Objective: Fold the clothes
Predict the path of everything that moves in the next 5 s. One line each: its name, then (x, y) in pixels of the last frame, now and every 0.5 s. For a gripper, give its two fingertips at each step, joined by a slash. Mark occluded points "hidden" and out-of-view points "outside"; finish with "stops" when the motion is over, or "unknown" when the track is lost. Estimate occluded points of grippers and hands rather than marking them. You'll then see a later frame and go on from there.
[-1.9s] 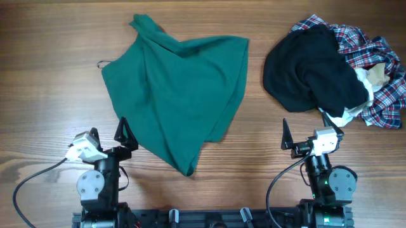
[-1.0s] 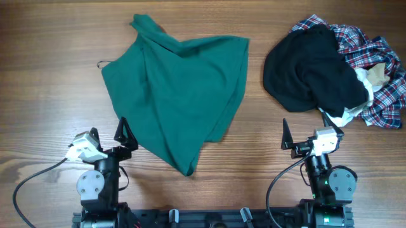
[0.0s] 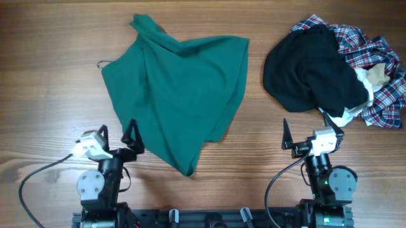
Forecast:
green garment: (176, 91) (176, 91) (176, 91) (176, 91) (176, 91) (176, 91) (175, 89) (173, 85) (171, 81) stops
robot's left gripper: (105, 125)/(132, 119) (118, 109)/(145, 103) (121, 105)/(149, 98) (117, 94)/(146, 85) (87, 73)/(117, 63) (104, 75)/(121, 73) (112, 72)/(112, 72) (92, 39)/(92, 39) (92, 40)/(92, 40) (93, 42)/(93, 42) (94, 45)/(94, 45)
robot's right gripper: (286, 119)/(321, 113) (275, 115)/(308, 101) (271, 66)/(297, 60) (256, 74)/(284, 68) (200, 98)/(226, 91) (178, 122)/(205, 112) (181, 130)/(206, 120) (159, 159)/(176, 150) (157, 165)/(175, 162) (154, 156)/(165, 155) (164, 157)/(164, 157)

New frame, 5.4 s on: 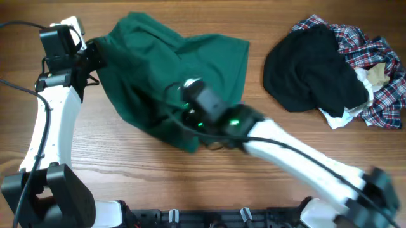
green garment: (172, 79) (163, 84) (150, 95) (147, 102) (145, 105) (145, 106) (147, 100) (156, 85) (161, 110) (193, 127) (193, 126)
robot's left gripper: (96, 50)/(96, 50) (70, 36)/(70, 36) (68, 45)/(68, 45) (78, 46)/(78, 46) (81, 47)/(81, 47) (81, 47)/(81, 47) (79, 43)/(79, 43) (50, 48)/(50, 48) (51, 76)/(56, 76) (80, 66)/(90, 62) (133, 106)/(146, 103)
robot's right gripper: (186, 117)/(186, 117) (228, 76)/(229, 76) (224, 76)/(224, 76) (199, 83)/(200, 83) (187, 101)/(192, 100) (180, 117)/(186, 117) (200, 100)/(200, 100) (244, 68)/(244, 68) (259, 73)/(259, 73) (240, 59)/(240, 59) (242, 53)/(242, 53)

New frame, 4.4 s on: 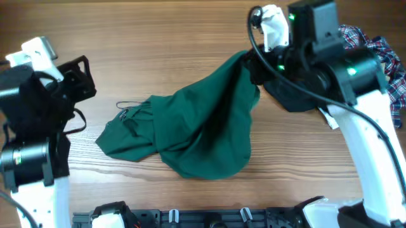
green garment: (193, 127) (193, 127) (193, 126) (193, 125) (193, 125) (190, 119) (180, 100) (174, 91) (176, 83) (178, 69) (195, 45)
robot's left gripper: (75, 64)/(86, 59) (128, 106)/(140, 103) (151, 115)/(162, 114) (145, 126)/(165, 122) (165, 121)/(168, 121) (154, 61)/(155, 61) (110, 45)/(110, 45) (75, 54)/(75, 54) (75, 50)/(75, 50) (104, 52)/(104, 52) outside
robot's right gripper: (241, 59)/(242, 59) (242, 53)/(242, 53) (242, 53)/(242, 53) (242, 56)/(242, 56) (242, 55)/(242, 55) (243, 58)/(243, 58) (272, 49)/(272, 49) (292, 67)/(292, 66) (281, 46)/(281, 46) outside outside

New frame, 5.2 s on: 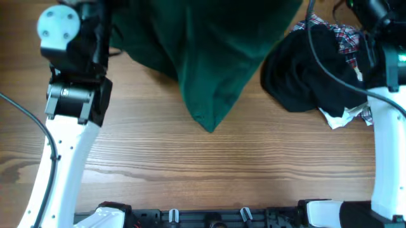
green garment: (203, 35) (200, 85) (195, 109) (192, 114) (191, 119) (190, 122) (189, 123) (187, 124) (187, 124) (191, 122) (197, 119)
robot's left gripper: outside (129, 94)/(130, 94) (129, 131)/(129, 131) (137, 151)/(137, 151) (136, 159)/(136, 159) (126, 146)/(126, 146) (141, 116)/(158, 107) (56, 131)/(65, 104) (46, 147)/(53, 118) (48, 148)/(55, 120) (79, 129)/(92, 113)
robot's right gripper: outside (279, 72)/(279, 72) (267, 112)/(267, 112) (271, 137)/(271, 137) (267, 129)/(268, 129) (255, 119)/(255, 119) (240, 108)/(245, 105) (161, 143)/(174, 127) (126, 148)/(144, 132) (153, 143)/(154, 143) (212, 114)/(212, 114)

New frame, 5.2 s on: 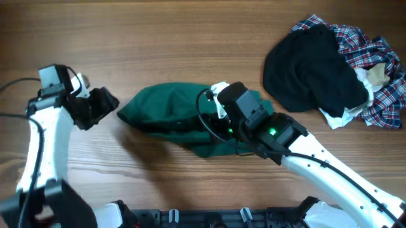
green garment: (199, 117) (200, 117) (201, 117) (201, 117) (194, 110) (176, 92) (172, 53) (188, 58) (193, 109) (193, 142) (195, 126)
robot's left gripper: (101, 115)/(118, 102) (114, 111)/(131, 103) (124, 111)/(139, 106) (132, 117)/(138, 115) (114, 59)/(114, 59) (72, 45)/(72, 45) outside (110, 22)/(110, 22) (92, 85)/(92, 85) (95, 100)/(95, 100) (126, 45)/(126, 45)
robot's right gripper: (207, 122)/(207, 122) (206, 123)/(206, 123) (206, 123)/(206, 122) (205, 121)/(205, 121) (224, 102)/(224, 102) (251, 44)/(252, 44) outside (251, 11)/(252, 11) (284, 80)/(284, 79) (271, 89)/(271, 88) (235, 46)/(235, 46)

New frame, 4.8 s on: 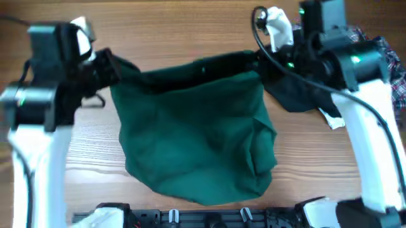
green garment: (193, 131) (196, 118) (195, 110) (194, 108) (194, 108) (194, 108) (195, 108) (215, 106) stops
robot's left gripper: (113, 64)/(113, 64) (138, 36)/(138, 36) (130, 40)/(157, 30) (126, 96)/(153, 87) (101, 90)/(137, 77) (91, 91)/(124, 77) (93, 90)/(126, 76) (100, 86)/(131, 73) (122, 47)/(151, 42) (146, 50)/(159, 49) (148, 50)/(148, 50)
robot's right gripper: (247, 61)/(247, 61) (225, 38)/(225, 38) (219, 29)/(246, 23) (220, 73)/(245, 68) (229, 102)/(251, 94) (227, 131)/(228, 131) (237, 128)/(238, 128) (274, 115)/(274, 115) (243, 102)/(247, 101) (232, 108)/(236, 107) (184, 138)/(197, 128)

